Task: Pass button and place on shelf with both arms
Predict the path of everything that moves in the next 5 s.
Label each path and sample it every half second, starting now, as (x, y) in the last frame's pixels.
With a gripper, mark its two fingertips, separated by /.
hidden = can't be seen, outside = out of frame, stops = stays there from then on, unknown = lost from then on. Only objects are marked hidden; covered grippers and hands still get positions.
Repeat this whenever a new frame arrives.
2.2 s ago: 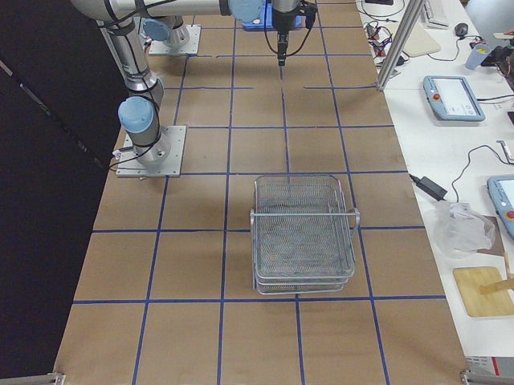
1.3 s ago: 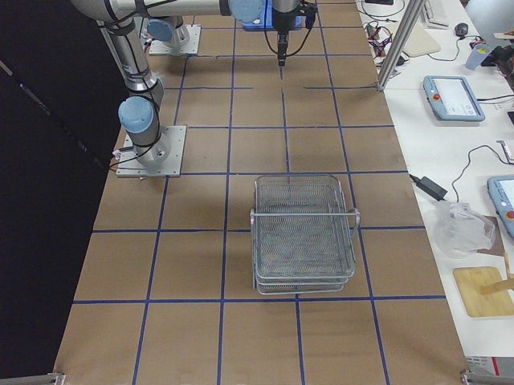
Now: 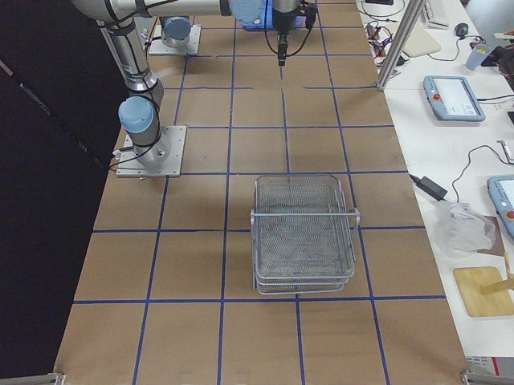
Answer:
robot's left gripper: (281, 3)/(280, 10) (282, 10)/(280, 18) (281, 13)/(279, 21) (277, 18)/(275, 25) (277, 20)/(276, 23) (285, 13)/(282, 16) (297, 10)/(292, 11) (299, 26)/(292, 26) (294, 46)/(287, 45) (283, 54)/(276, 53) (274, 48)/(266, 47)
robot's right gripper: (283, 49)/(281, 66) (283, 49)/(281, 66) (283, 50)/(281, 66) (283, 50)/(281, 66) (283, 50)/(281, 66) (284, 49)/(283, 66) (285, 48)/(291, 67) (277, 57)/(292, 75) (263, 55)/(286, 66) (259, 58)/(284, 61) (256, 54)/(280, 56)

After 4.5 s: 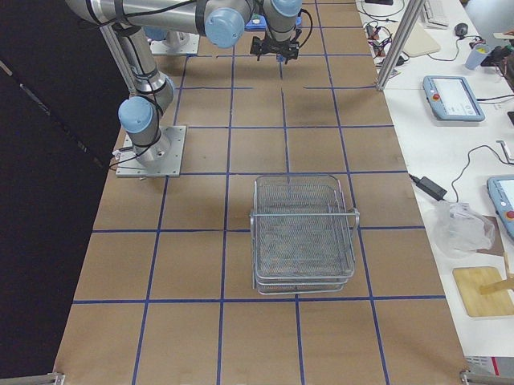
red-capped push button with blue base: (280, 56) hidden hidden (263, 34) (263, 34) (260, 33) (257, 32) (255, 30) (254, 29) stops
robot's left gripper: (284, 55)/(277, 53) (275, 49)/(267, 47) (271, 42)/(263, 41) (270, 39)/(262, 38) (270, 40)/(261, 38) (267, 39)/(259, 38) (263, 37)/(254, 35) (259, 35)/(251, 33) (258, 33)/(250, 31) stops
robot's right gripper: (259, 58)/(284, 62) (256, 55)/(281, 57) (250, 45)/(275, 48) (243, 35)/(268, 40) (242, 34)/(266, 38) (245, 33)/(270, 33) (244, 33)/(269, 33) (250, 34)/(268, 34) (247, 34)/(263, 35) (246, 34)/(258, 35) (245, 32)/(256, 33)

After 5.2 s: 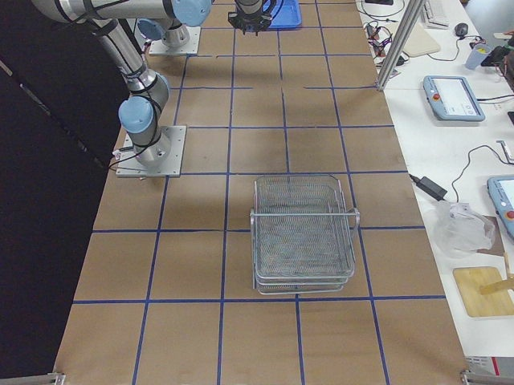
red-capped push button with blue base: (251, 26) (248, 26) (248, 32) (255, 60) (271, 111) (287, 161) (297, 196) (299, 208) (299, 212) stops
robot's left gripper: (259, 29)/(250, 28) (264, 26)/(246, 24) (270, 17)/(246, 14) (280, 1)/(259, 3) outside outside outside outside stops
robot's right gripper: (245, 32)/(256, 33) (244, 31)/(255, 32) (243, 34)/(254, 35) (250, 57)/(261, 58) (274, 117)/(286, 119) (291, 182)/(302, 187) (292, 191)/(302, 197) (288, 184)/(306, 198) (285, 169)/(303, 187) (275, 109)/(288, 127) (273, 65)/(281, 80)

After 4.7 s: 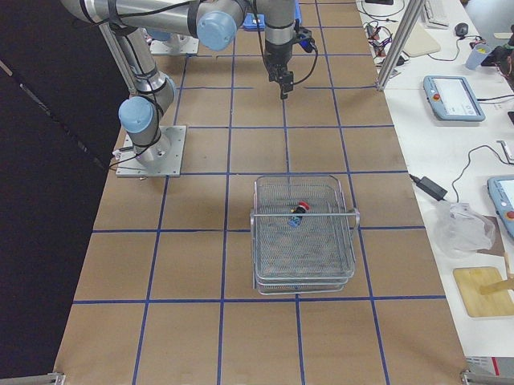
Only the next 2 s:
robot's right gripper: (273, 83)/(283, 100) (274, 54)/(278, 70) (272, 44)/(272, 61) (276, 44)/(274, 61) (278, 46)/(276, 62)

